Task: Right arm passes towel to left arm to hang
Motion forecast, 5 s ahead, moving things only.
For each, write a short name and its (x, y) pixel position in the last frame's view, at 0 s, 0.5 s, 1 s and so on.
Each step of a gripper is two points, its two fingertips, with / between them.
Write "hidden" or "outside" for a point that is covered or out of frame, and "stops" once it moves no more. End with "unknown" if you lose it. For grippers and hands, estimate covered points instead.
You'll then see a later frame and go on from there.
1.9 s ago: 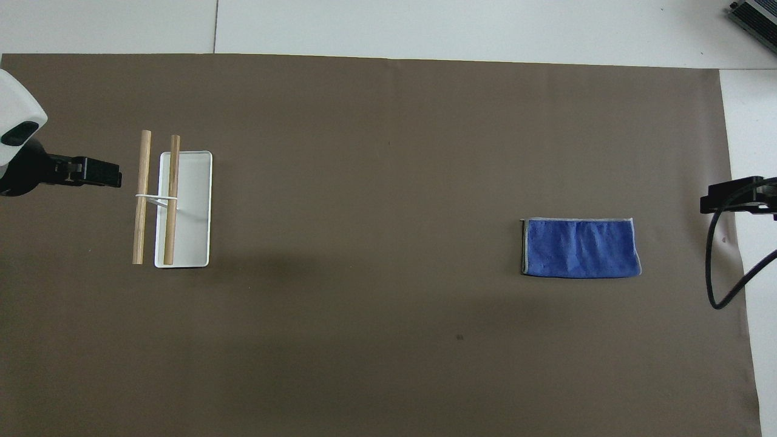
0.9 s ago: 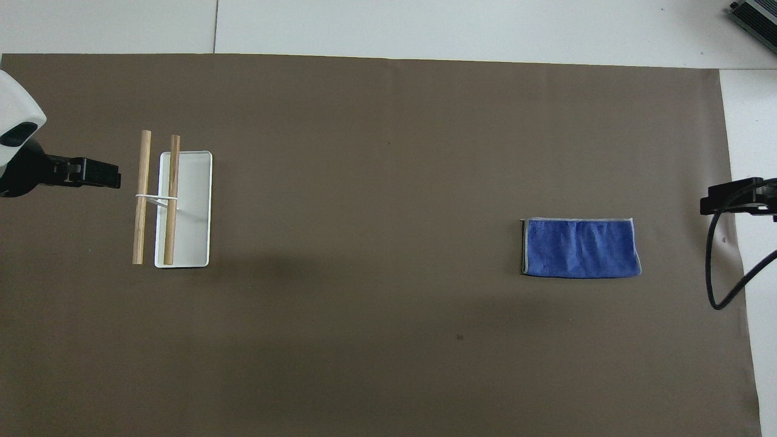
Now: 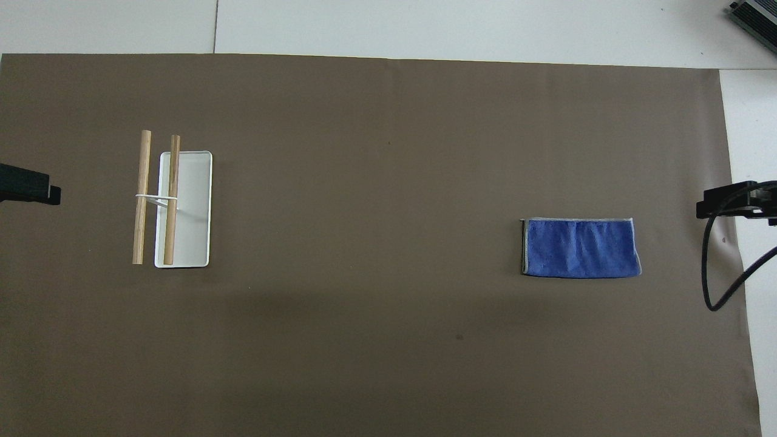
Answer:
blue towel: (582, 248) (582, 248) (582, 248) (582, 248) (581, 247) (579, 240) (577, 221) (554, 204) (472, 188) (391, 171) (342, 166)
robot's left gripper: (53, 193)/outside (42, 193)/outside (49, 193)/outside (43, 179)/outside (41, 176)/outside (40, 176)/outside (33, 176)/outside (37, 179)/outside (60, 162)/(2, 187) (113, 107)/(102, 168) (182, 101)/(191, 166)
robot's right gripper: (771, 217)/(703, 210) (747, 208)/(683, 202) (678, 210)/(626, 210) (630, 223)/(587, 223) (616, 237)/(577, 237) (595, 239)/(587, 239) (600, 216)/(598, 216) (564, 187)/(562, 186) (484, 165)/(483, 164) (410, 150)/(409, 148) (359, 148)/(359, 146)

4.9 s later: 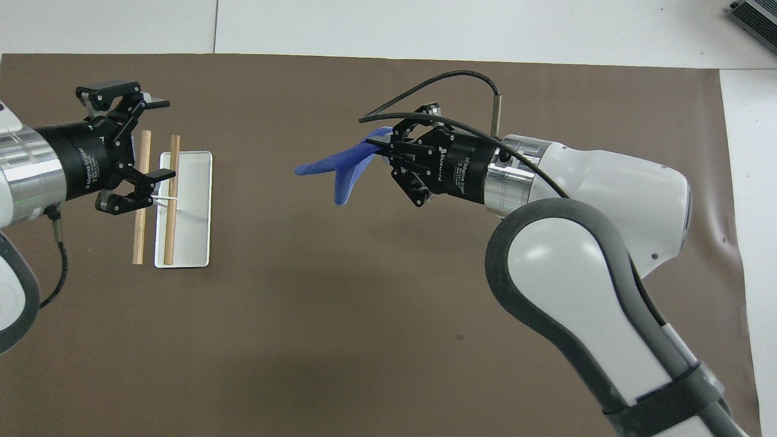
blue towel: (345, 165) (331, 171) (323, 174) (322, 174) (318, 167) (265, 144) (253, 148) (186, 136) (149, 173) (144, 184) (152, 193)
robot's left gripper: (164, 101)/(170, 165) (248, 120)/(253, 179) (275, 132)/(279, 188) (273, 145)/(275, 166) (264, 141)/(264, 143) (239, 99)/(240, 101) (201, 107)/(202, 108) (119, 116)/(120, 117) (72, 149)/(72, 150) (67, 165)/(67, 166) (77, 183)/(77, 184)
robot's right gripper: (369, 144)/(369, 141) (356, 148)/(356, 146) (348, 156)/(348, 153) (349, 157)/(349, 155) (350, 160)/(350, 158) (383, 177)/(383, 143) (509, 166)/(478, 135) (596, 165)/(546, 151) (678, 185)/(617, 173) (697, 205)/(634, 194) (755, 215)/(691, 202)

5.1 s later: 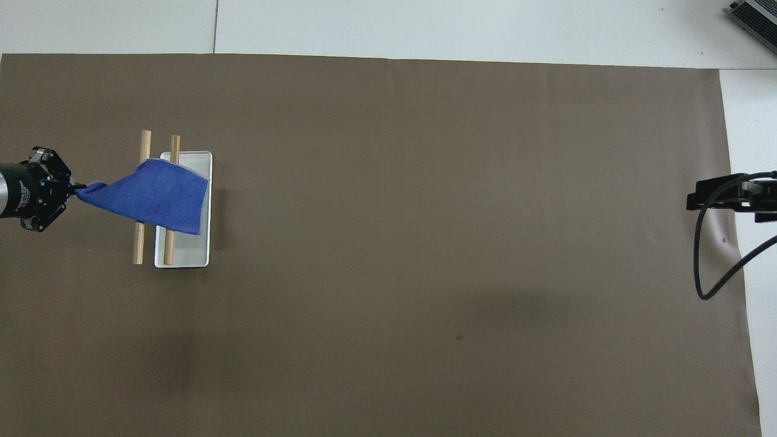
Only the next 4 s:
robot's left gripper: (80, 188)/(80, 189) (82, 183)/(79, 202) (36, 135)/(25, 189) (31, 119)/(3, 181) (50, 163)/outside (15, 171)/outside (33, 178)/outside (59, 180)/outside (80, 188)/(9, 192)

